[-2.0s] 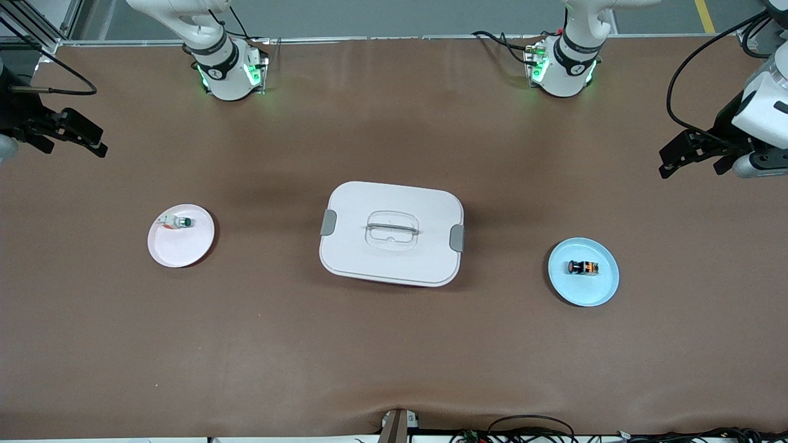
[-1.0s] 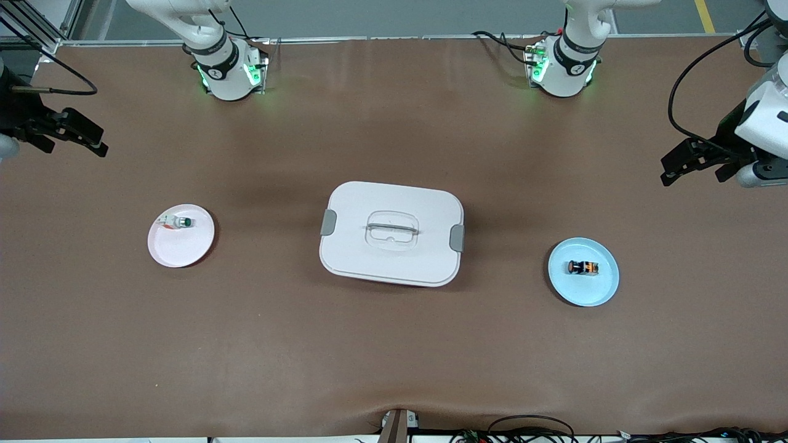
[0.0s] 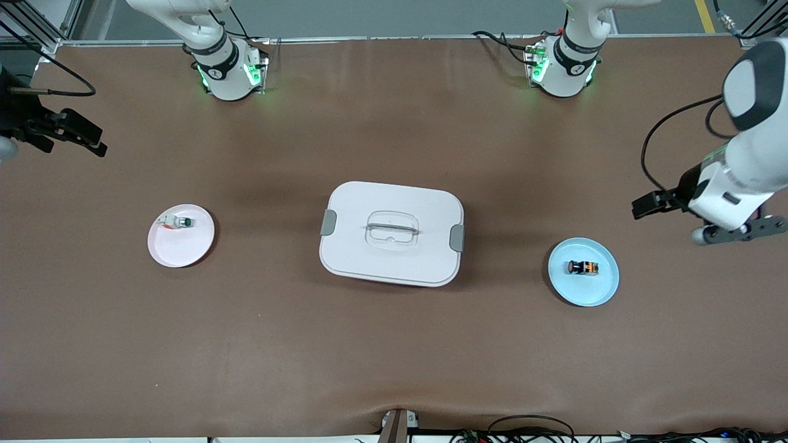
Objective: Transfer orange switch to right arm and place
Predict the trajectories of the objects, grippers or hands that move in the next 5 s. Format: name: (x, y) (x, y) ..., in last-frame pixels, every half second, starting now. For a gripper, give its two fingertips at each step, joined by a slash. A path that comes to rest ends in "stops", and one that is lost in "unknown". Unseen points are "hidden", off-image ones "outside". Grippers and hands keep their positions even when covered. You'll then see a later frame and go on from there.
robot's left gripper: (635, 216)/(678, 209) (617, 233)/(659, 234) (595, 248)/(632, 251) (581, 255)/(616, 260) (574, 262)/(608, 267) (569, 268)/(602, 272) (568, 269)/(600, 273) (565, 268)/(598, 273) stops
robot's right gripper: (54, 149)/(103, 153) (66, 152)/(113, 155) (81, 165)/(126, 169) (98, 184)/(140, 188) (104, 192)/(145, 197) (112, 190)/(151, 195) stops

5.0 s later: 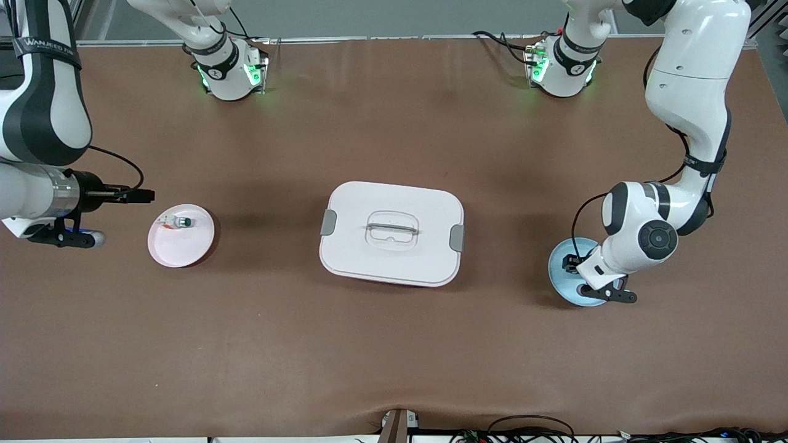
orange and black switch: (584, 267) (584, 267) (584, 264) (586, 255) (570, 236) (540, 211) (489, 186) (439, 172) (389, 166) (363, 178) (362, 178)
robot's left gripper: (569, 269)/(593, 273) (570, 270)/(595, 274) (574, 271)/(599, 274) (578, 262)/(604, 263) (567, 239)/(595, 238) (532, 217)/(560, 210) (479, 195)/(505, 180) (432, 178)/(447, 152) (385, 188)/(388, 157) (357, 200)/(361, 170) (357, 200)/(361, 170)
robot's right gripper: (113, 191)/(151, 195) (112, 191)/(150, 195) (112, 191)/(150, 195) (112, 191)/(150, 195) (118, 192)/(155, 196) (149, 205)/(180, 209) (188, 214)/(216, 219) (239, 220)/(262, 225) (276, 197)/(294, 197) (302, 162)/(327, 150) (306, 163)/(335, 149)

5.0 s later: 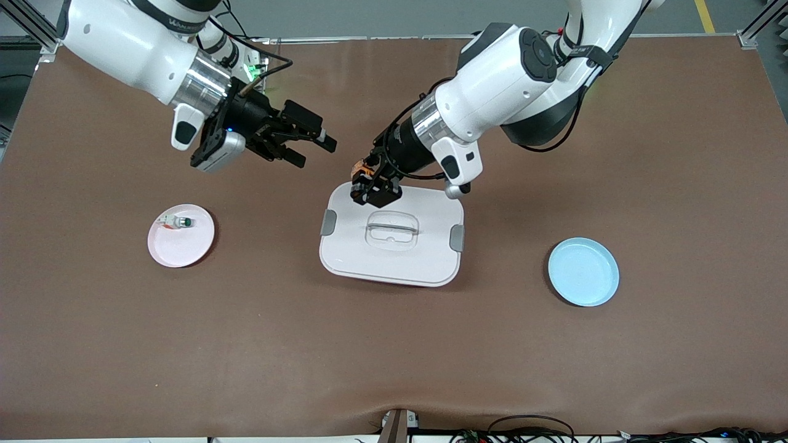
orange and black switch: (362, 178) (362, 179) (363, 180) (363, 180) (364, 180) (365, 180) (366, 181) (366, 183) (354, 191) (322, 204) (290, 217)
robot's left gripper: (357, 200)/(361, 171) (357, 200)/(361, 170) (358, 201)/(361, 171) (358, 200)/(361, 171) (359, 201)/(362, 171) (359, 201)/(363, 171) (361, 202)/(364, 172) (363, 205)/(367, 169) (379, 220)/(382, 180) (459, 272)/(454, 230) (518, 298)/(524, 261)
robot's right gripper: (307, 163)/(336, 149) (324, 169)/(355, 154) (335, 179)/(367, 165) (344, 183)/(376, 169) (355, 181)/(384, 168) (362, 180)/(383, 169) (365, 179)/(380, 172) (367, 177)/(382, 171) (365, 182)/(380, 176) (336, 201)/(352, 191) (285, 219)/(298, 206)

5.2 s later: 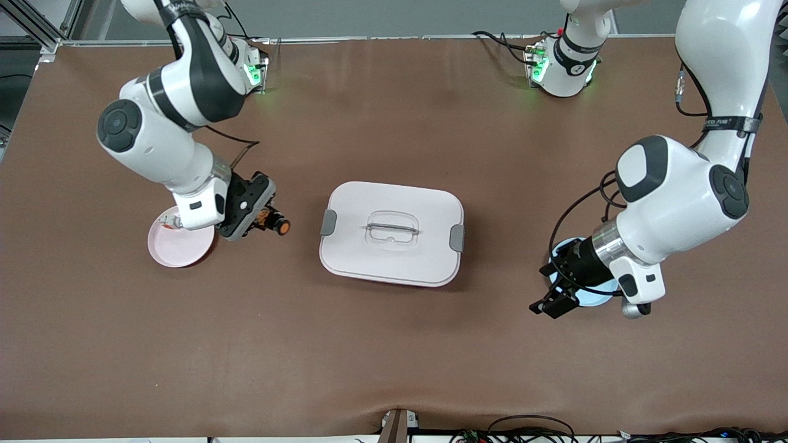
orange and black switch: (275, 223) (240, 220) (205, 217) (180, 220) (178, 227) (181, 236) (183, 242) stops
robot's left gripper: (534, 309)/(542, 275) (560, 319)/(573, 288) (608, 304)/(633, 283) (638, 278)/(679, 276) (648, 265)/(693, 266) (673, 253)/(721, 251) (684, 228)/(734, 224) (673, 225)/(722, 221) (671, 207)/(721, 203) (669, 194)/(720, 190) (675, 179)/(726, 175)
robot's right gripper: (262, 227)/(273, 213) (223, 233)/(230, 217) (193, 227)/(198, 212) (163, 227)/(168, 213) (166, 236)/(171, 223) (170, 244)/(175, 231) (173, 249)/(178, 236) (175, 251)/(180, 238) (172, 256)/(179, 238) (165, 259)/(177, 229) (169, 236)/(190, 211)

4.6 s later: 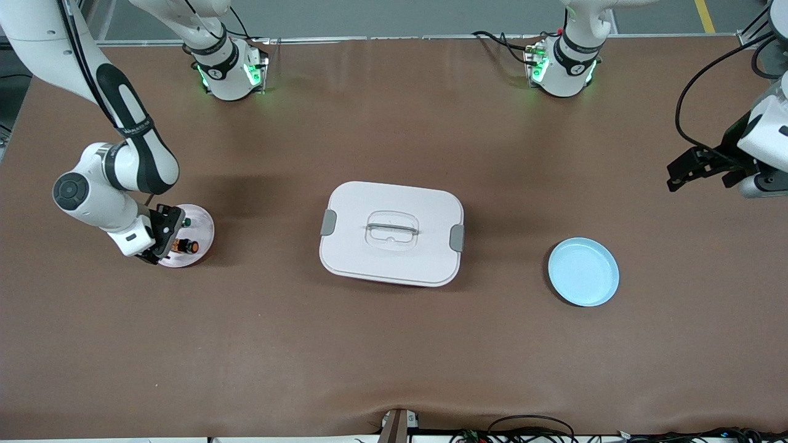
robot's right gripper: (166, 256)/(179, 227) (169, 230)/(193, 208) (157, 210)/(192, 199) (142, 198)/(180, 194) (107, 178)/(150, 179) (91, 171)/(136, 178) (91, 153)/(137, 160) (77, 139)/(126, 146) (90, 136)/(140, 141) (88, 144)/(138, 147) (78, 145)/(128, 147)

